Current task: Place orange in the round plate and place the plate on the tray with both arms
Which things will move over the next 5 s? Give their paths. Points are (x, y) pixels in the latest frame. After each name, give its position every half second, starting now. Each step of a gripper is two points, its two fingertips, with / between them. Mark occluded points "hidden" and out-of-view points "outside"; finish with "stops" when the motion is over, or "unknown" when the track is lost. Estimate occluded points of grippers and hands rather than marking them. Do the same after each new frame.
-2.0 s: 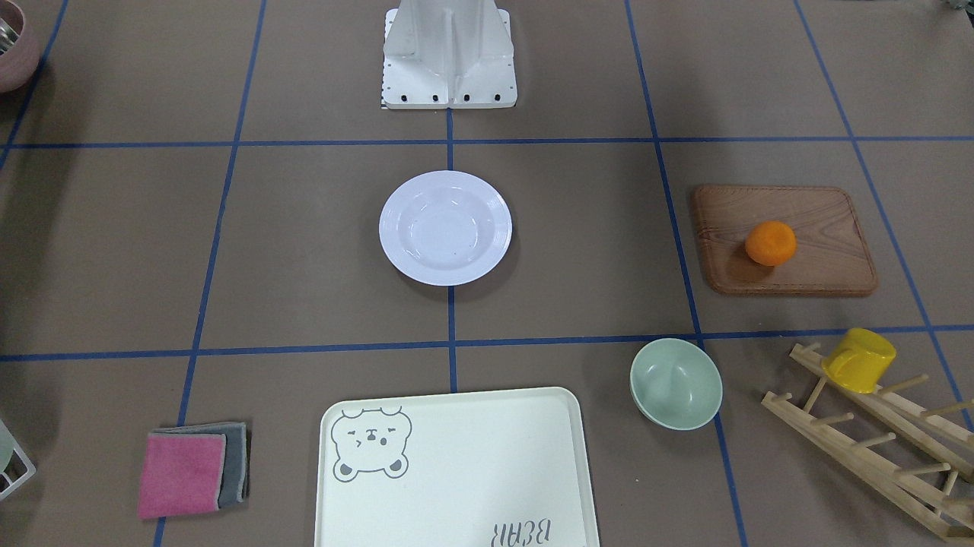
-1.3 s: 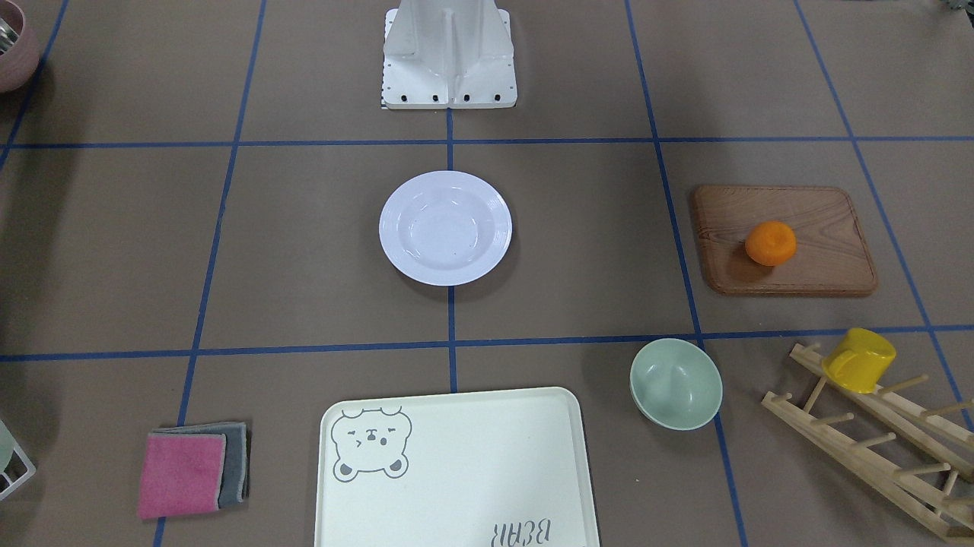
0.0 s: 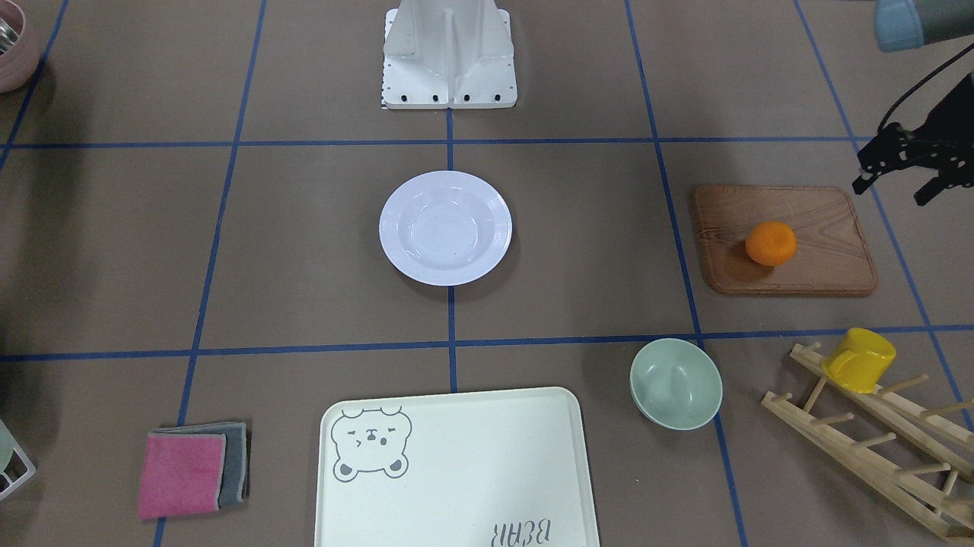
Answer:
orange: (770, 243) (770, 243) (772, 242) (774, 242) (772, 234) (765, 220) (689, 220) (561, 230) (466, 237) (454, 236) (443, 235)
robot's left gripper: (916, 202)/(857, 192) (831, 221)/(777, 216) (812, 242)/(760, 237) (805, 247)/(754, 242) (794, 245)/(744, 240) (788, 240)/(746, 235) (745, 218)/(699, 214) (587, 226)/(539, 227) (474, 249)/(431, 250) (460, 243)/(417, 243) (478, 232)/(422, 229)

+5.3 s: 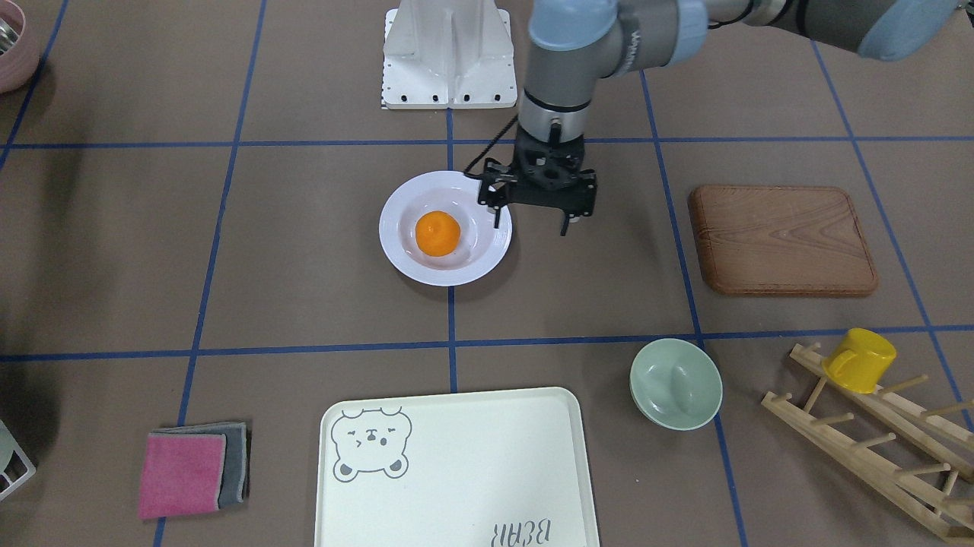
orange: (437, 234) (438, 235) (439, 235) (441, 236) (442, 237) (444, 237) (445, 239) (447, 240) (450, 242) (454, 244) (453, 254)
robot's left gripper: (562, 234)/(501, 227) (813, 258)/(743, 241) outside/(958, 199) outside outside outside stops
robot's right gripper: outside (107, 194)/(66, 203) (240, 160)/(210, 168) (327, 127)/(308, 140) (366, 141)/(355, 151) (385, 160)/(370, 167) (406, 190)/(392, 194) (417, 200)/(406, 202) (416, 208)/(407, 209) (421, 211)/(418, 211) (422, 209)/(421, 209)

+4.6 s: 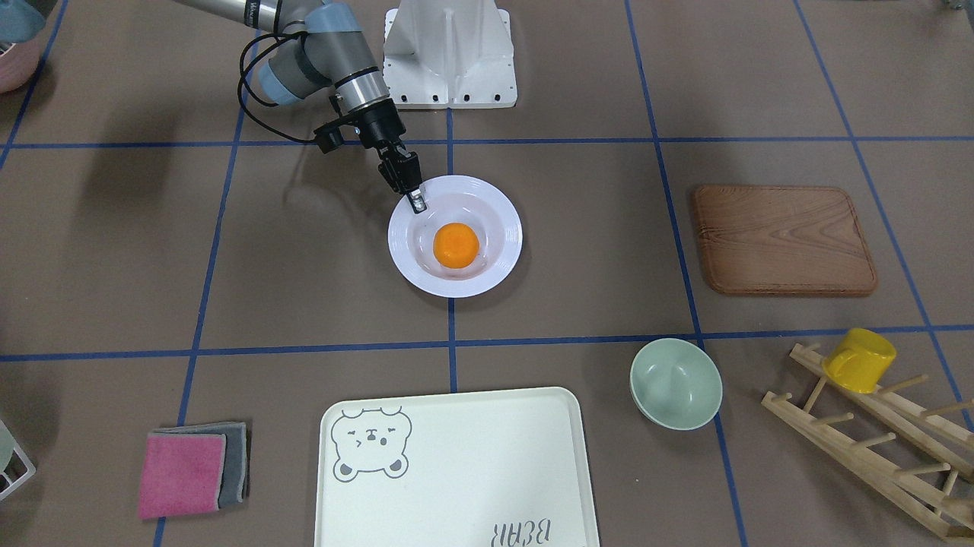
orange: (455, 245) (452, 255) (442, 291) (443, 378) (450, 485) (446, 487) (443, 480) (440, 481) stops
white round plate: (455, 236) (458, 238) (448, 270) (446, 354) (447, 456) (445, 463) stops
robot's left gripper: outside outside outside outside/(971, 159) outside/(971, 159) outside/(971, 159) outside/(972, 158) outside/(972, 159) outside/(971, 156) outside/(972, 154) outside
robot's right gripper: (421, 211)/(419, 212) (422, 209)/(421, 209) (411, 228)/(411, 229) (405, 314)/(405, 314) (420, 401)/(419, 399) (420, 416)/(418, 414) (430, 383)/(403, 370) (386, 352)/(332, 338) (228, 333)/(154, 332) outside outside

